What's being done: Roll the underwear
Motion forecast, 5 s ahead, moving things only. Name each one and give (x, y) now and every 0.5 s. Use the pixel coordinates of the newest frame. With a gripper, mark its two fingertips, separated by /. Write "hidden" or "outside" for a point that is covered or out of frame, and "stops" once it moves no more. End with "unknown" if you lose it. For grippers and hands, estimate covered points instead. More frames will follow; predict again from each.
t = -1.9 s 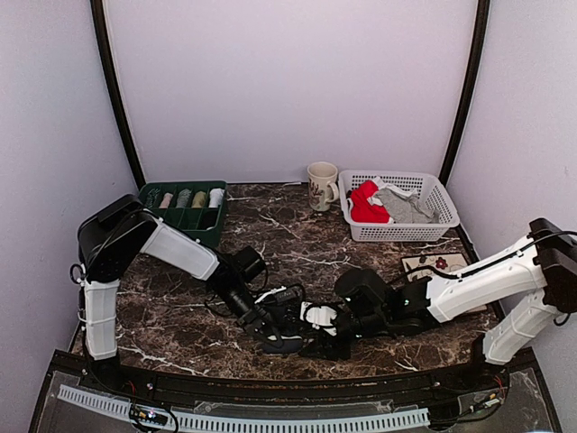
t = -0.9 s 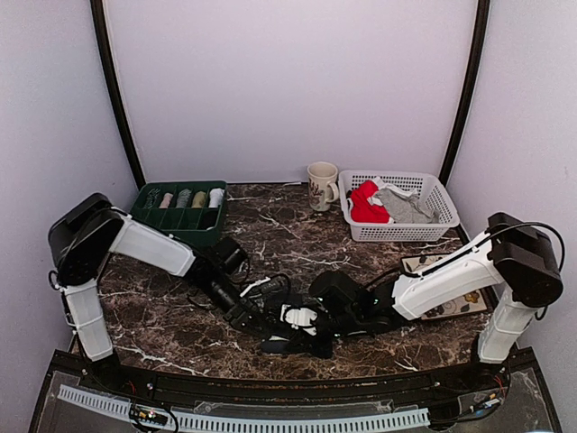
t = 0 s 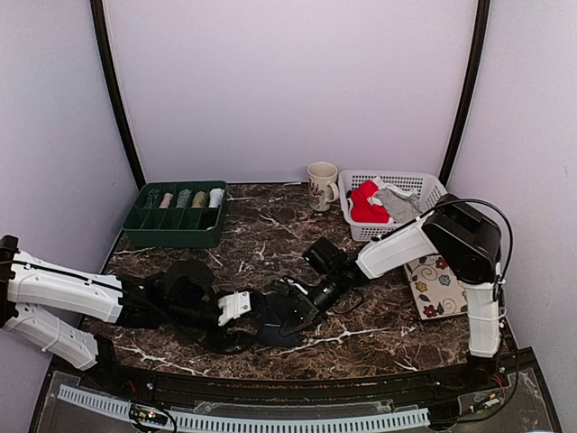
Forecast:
robot's left gripper: (256, 317)/(259, 341) (274, 322)/(274, 346) (278, 331)/(277, 342) (278, 339)/(278, 345) (279, 338)/(279, 340) (280, 337)/(281, 338) (280, 337)/(280, 337) (270, 322)/(271, 323) (239, 273)/(245, 284) (255, 304)/(257, 327) (277, 316)/(276, 339)
robot's right gripper: (283, 335)/(284, 335) (285, 331)/(286, 332) (286, 329)/(290, 331) (306, 312)/(314, 309) (303, 333)/(307, 315) (286, 348)/(287, 328) (287, 343)/(289, 325) (286, 338)/(287, 334) (285, 332)/(286, 330) (285, 326)/(287, 326) (286, 326)/(287, 326)

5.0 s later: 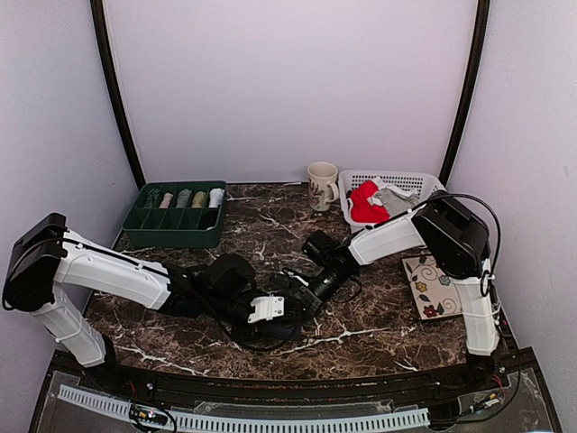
navy underwear: (280, 325) (282, 325) (285, 330) (287, 335) (288, 336) (288, 336) (286, 336) (283, 336) stops
robot's left gripper: (277, 315)/(276, 339) (278, 324)/(278, 332) (281, 328)/(281, 333) (283, 335)/(283, 338) (283, 335)/(283, 338) (282, 335)/(283, 338) (282, 334)/(282, 338) (251, 298)/(256, 307) (243, 288)/(248, 311) (269, 323)/(268, 350) (283, 321)/(280, 345)
robot's right gripper: (286, 326)/(287, 326) (287, 325)/(290, 324) (313, 319)/(317, 310) (293, 330)/(296, 316) (293, 345)/(295, 331) (291, 342)/(294, 326) (293, 338)/(293, 334) (288, 337)/(289, 334) (287, 331)/(288, 329) stops

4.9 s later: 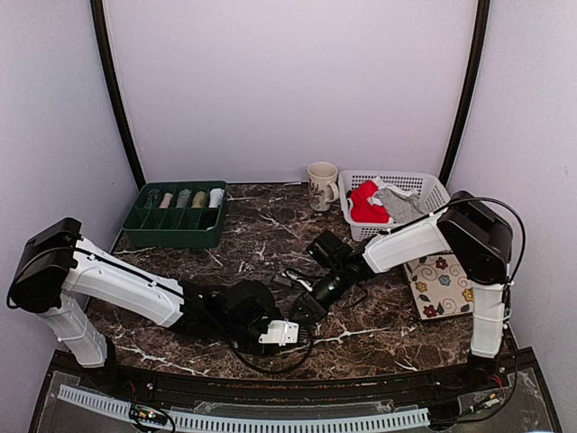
navy underwear: (281, 333) (279, 327) (237, 257) (204, 212) (184, 209) (184, 210) (187, 215) (190, 218) stops
robot's left gripper: (282, 322)/(280, 346) (282, 328)/(282, 331) (248, 274)/(251, 278) (177, 189)/(182, 190) (168, 208)/(173, 209) (182, 211)/(186, 213) (190, 219)/(194, 220) (189, 225)/(197, 225) (179, 208)/(197, 208) (168, 176)/(198, 175) (220, 194)/(252, 199)
robot's right gripper: (287, 329)/(288, 328) (288, 324)/(291, 321) (310, 258)/(327, 249) (341, 223)/(367, 217) (349, 227)/(377, 223) (349, 230)/(376, 226) (349, 233)/(377, 228) (350, 234)/(378, 229) (350, 234)/(377, 230) (355, 211)/(383, 207) (352, 213)/(377, 214)

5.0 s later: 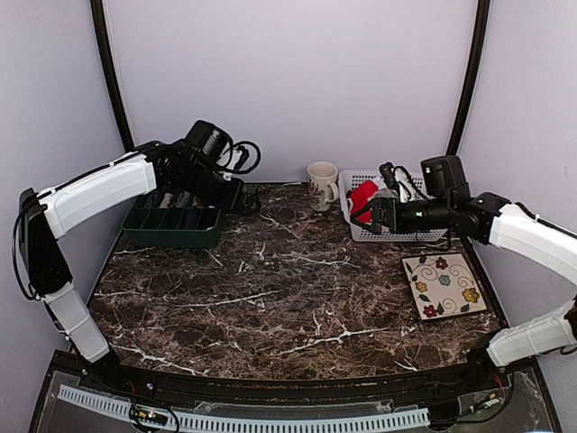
grey boxer briefs with white trim: (403, 204) (403, 204) (403, 204) (404, 203) (406, 198) (395, 169) (333, 184) (322, 252) (314, 302) stops
robot's left gripper: (226, 201)/(259, 207) (236, 239)/(270, 243) (231, 227)/(266, 230) (226, 220)/(261, 223) (216, 212)/(249, 213) (210, 201)/(242, 198) (192, 194)/(224, 189) (199, 233)/(226, 234) (216, 258)/(240, 257) (216, 254)/(241, 253) (219, 262)/(242, 259)
robot's right gripper: (352, 218)/(377, 219) (377, 193)/(403, 201) (404, 186)/(423, 194) (406, 188)/(414, 191) (412, 163)/(412, 164) (387, 110)/(387, 111) (372, 102)/(372, 103) (384, 232)/(402, 238) (323, 296)/(332, 280) (322, 308)/(326, 288) (325, 281)/(325, 280)

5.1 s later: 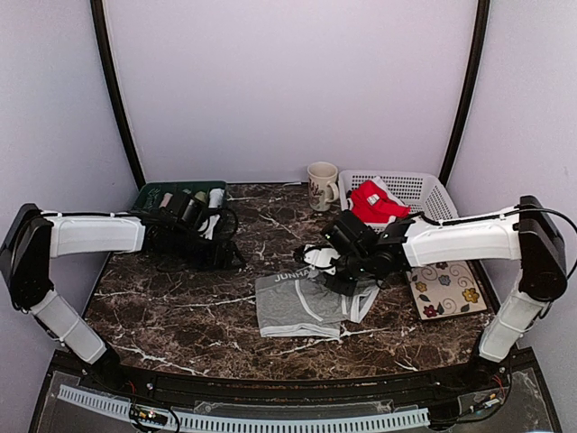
grey boxer briefs with white trim: (314, 302) (316, 297) (307, 264) (295, 223) (287, 250) (284, 331) stops
robot's left gripper: (223, 267)/(246, 265) (246, 290)/(260, 286) (253, 280)/(254, 280) (226, 180)/(227, 180) (197, 200)/(197, 200) (201, 258)/(221, 266) (204, 290)/(220, 292) (200, 295)/(215, 296) (213, 297)/(223, 298) (216, 299)/(225, 300) (203, 283)/(213, 283)
robot's right gripper: (327, 275)/(328, 274) (342, 251)/(342, 250) (352, 240)/(352, 239) (365, 162)/(365, 162) (354, 208)/(355, 207) (345, 269)/(362, 265) (332, 294)/(344, 291) (344, 292)/(345, 291) (346, 289)/(350, 288) (332, 280)/(342, 279) (331, 280)/(331, 280)

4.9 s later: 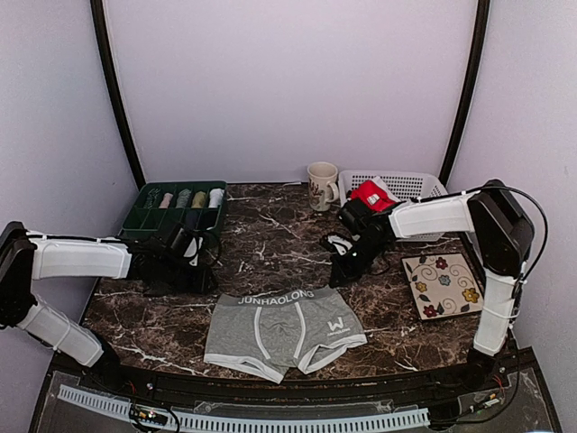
grey boxer briefs with white trim: (284, 332) (276, 334) (277, 341) (279, 343) (279, 343) (279, 343) (279, 342) (286, 277) (292, 226) (290, 283) (282, 291)
robot's left gripper: (207, 285)/(217, 285) (194, 280)/(207, 281) (206, 279)/(218, 286) (210, 293)/(213, 310) (225, 320)/(222, 340) (231, 314)/(229, 334) (237, 314)/(236, 325) (215, 254)/(215, 255) (213, 209)/(213, 210) (211, 255)/(211, 256) (233, 254)/(235, 255)
robot's right gripper: (331, 285)/(332, 285) (309, 269)/(310, 269) (341, 346)/(341, 346) (347, 327)/(347, 326) (347, 327)/(347, 326) (348, 326)/(348, 326) (348, 326)/(348, 325) (371, 244)/(371, 244) (380, 196)/(380, 196) (365, 251)/(366, 251) (357, 254)/(361, 254)

